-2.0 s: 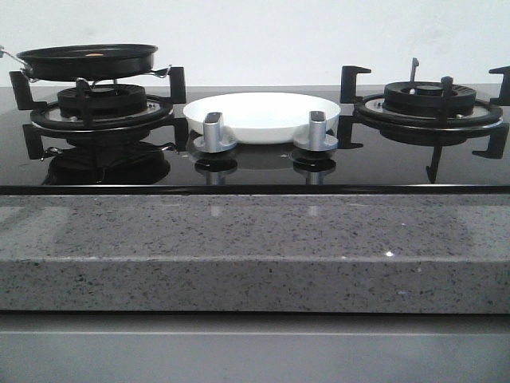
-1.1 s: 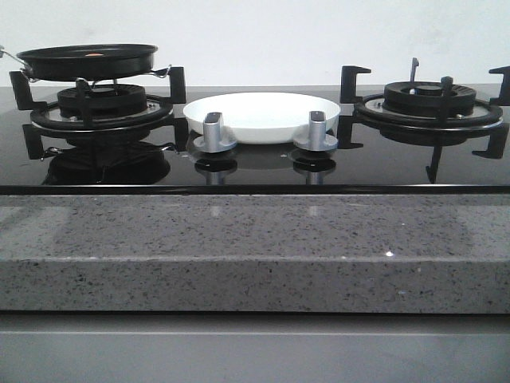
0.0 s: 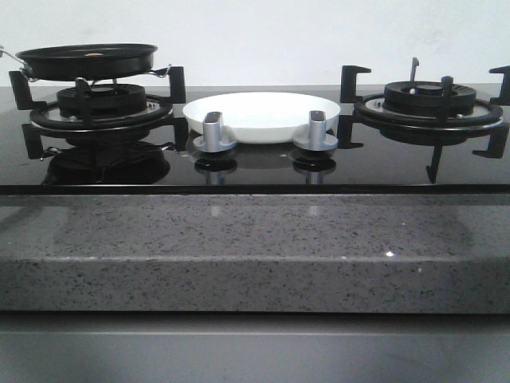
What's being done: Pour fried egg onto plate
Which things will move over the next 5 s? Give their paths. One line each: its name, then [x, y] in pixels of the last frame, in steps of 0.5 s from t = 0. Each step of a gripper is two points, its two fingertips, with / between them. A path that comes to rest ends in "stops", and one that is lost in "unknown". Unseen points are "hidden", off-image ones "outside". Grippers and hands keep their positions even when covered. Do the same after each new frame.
white plate: [261, 117] [261, 117] [261, 117] [261, 117] [261, 117] [261, 117] [261, 117] [261, 117] [258, 116] [257, 106] [257, 68]
robot's right gripper: outside outside outside outside outside [352, 11]/[387, 15] [338, 61]/[367, 70] [330, 99]/[355, 108] [319, 108]/[341, 116] [328, 105]/[330, 106] [329, 74]/[331, 75]

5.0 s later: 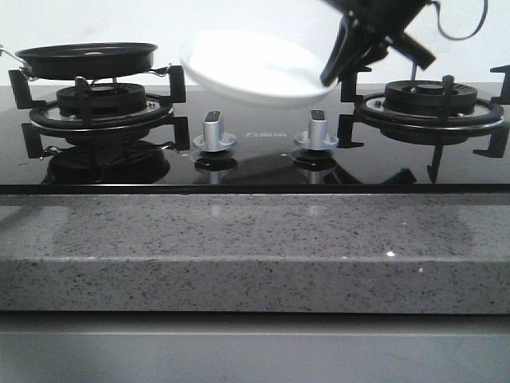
white plate: [257, 69] [258, 20] [240, 87] [251, 113] stops
robot's right gripper: [329, 78]/[331, 79] [336, 32]/[339, 33] [334, 63]/[337, 64] [344, 85]/[347, 86] stops

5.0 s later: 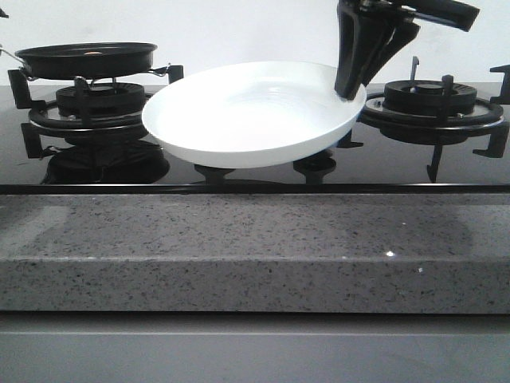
small black frying pan: [86, 61] [86, 54] [86, 47] [95, 38] [136, 25] [178, 12] [212, 6] [204, 5] [104, 26] [97, 46] [86, 59]
fried egg: [94, 58] [95, 53] [95, 47] [104, 39] [141, 26] [179, 12] [212, 4] [214, 104] stops

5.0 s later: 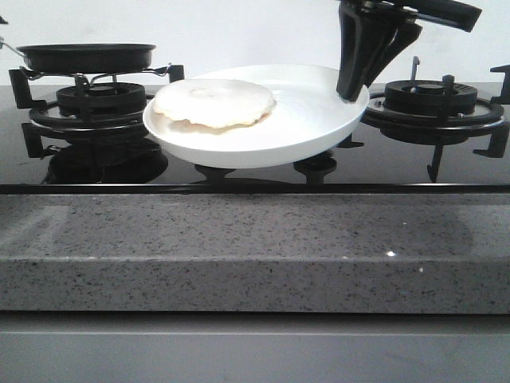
white plate: [256, 117] [256, 117] [256, 117] [256, 117] [256, 117] [256, 114] [268, 49] [272, 106] [268, 114] stops
fried egg: [214, 104] [214, 104] [214, 104] [214, 104] [214, 104] [214, 102] [234, 39] [245, 97] [244, 105] stops
robot's right gripper: [350, 88]/[353, 88] [350, 88]/[353, 88] [350, 88]/[353, 88] [350, 88]/[353, 88] [350, 88]/[353, 88] [349, 84]/[352, 84] [348, 36]/[351, 37] [344, 98]/[346, 99] [330, 85]/[349, 93] outside outside

